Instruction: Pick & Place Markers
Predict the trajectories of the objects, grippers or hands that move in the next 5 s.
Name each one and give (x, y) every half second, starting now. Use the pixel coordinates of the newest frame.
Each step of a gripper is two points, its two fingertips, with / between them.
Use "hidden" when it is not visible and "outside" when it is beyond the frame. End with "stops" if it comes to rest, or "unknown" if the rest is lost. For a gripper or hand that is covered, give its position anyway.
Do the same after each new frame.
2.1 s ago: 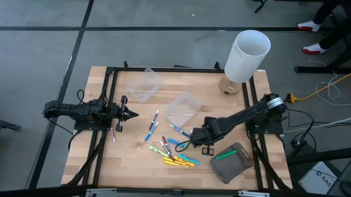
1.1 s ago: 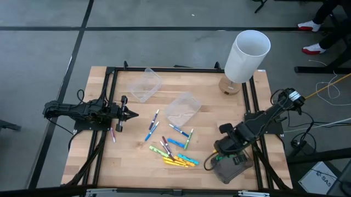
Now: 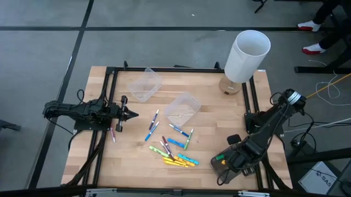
robot's right gripper: (238, 160)/(237, 158) (234, 162)/(233, 160) (234, 161)/(233, 158) (234, 163)/(232, 159) (234, 163)/(232, 158) (234, 164)/(232, 162) (233, 161)/(233, 160) (224, 156)/(224, 156) (214, 150)/(214, 149) (203, 148)/(203, 148) (191, 150)/(191, 150)

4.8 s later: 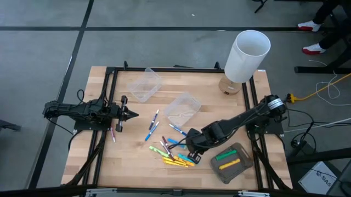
robot's right gripper: (195, 150)/(195, 150) (186, 151)/(186, 151) (185, 152)/(185, 152) (186, 154)/(186, 154) (184, 155)/(184, 155) (185, 157)/(185, 157) (187, 160)/(188, 158) (186, 160)/(187, 154) stops

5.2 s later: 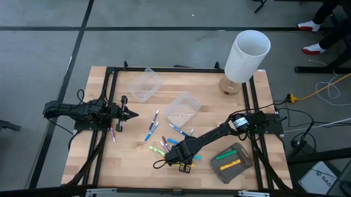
teal marker: (190, 156) (190, 156) (188, 155) (186, 155) (183, 154) (185, 145) (194, 137) (206, 134) hidden hidden hidden
robot's right gripper: (188, 159)/(189, 154) (188, 157)/(188, 155) (188, 157)/(189, 155) (184, 155)/(184, 153) (179, 154)/(179, 151) (183, 146)/(183, 144) (190, 138)/(190, 136) (204, 133)/(204, 131) (210, 134)/(210, 132) (219, 147)/(218, 144) (233, 158)/(232, 156)

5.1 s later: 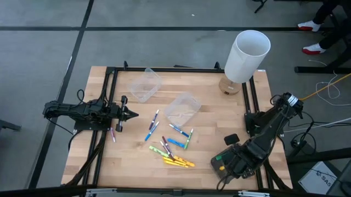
yellow marker: (230, 164) hidden hidden hidden hidden hidden hidden hidden hidden (235, 172) (235, 172)
robot's right gripper: (234, 159)/(233, 156) (231, 161)/(230, 159) (232, 162)/(231, 159) (231, 160)/(230, 158) (230, 162)/(229, 160) (231, 164)/(229, 160) (231, 165)/(229, 161) (229, 169)/(228, 167) (227, 171)/(227, 171) (218, 167)/(218, 167) (206, 168)/(206, 168)

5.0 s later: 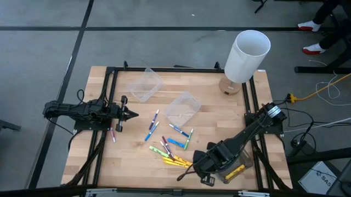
robot's right gripper: (206, 168)/(206, 168) (191, 167)/(191, 167) (190, 167)/(190, 167) (192, 165)/(192, 165) (191, 164)/(191, 164) (190, 166)/(191, 162) (191, 166)/(193, 161) (191, 167)/(192, 162) (191, 167)/(192, 162) stops

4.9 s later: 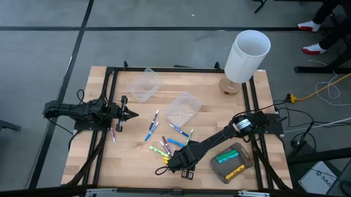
robot's right gripper: (190, 165)/(191, 160) (189, 165)/(190, 160) (189, 166)/(190, 161) (190, 166)/(191, 161) (190, 164)/(191, 162) (190, 164)/(191, 162) (192, 162)/(192, 160) (191, 158)/(192, 156) (195, 155)/(195, 153) (210, 146)/(210, 144) (223, 141)/(223, 138)

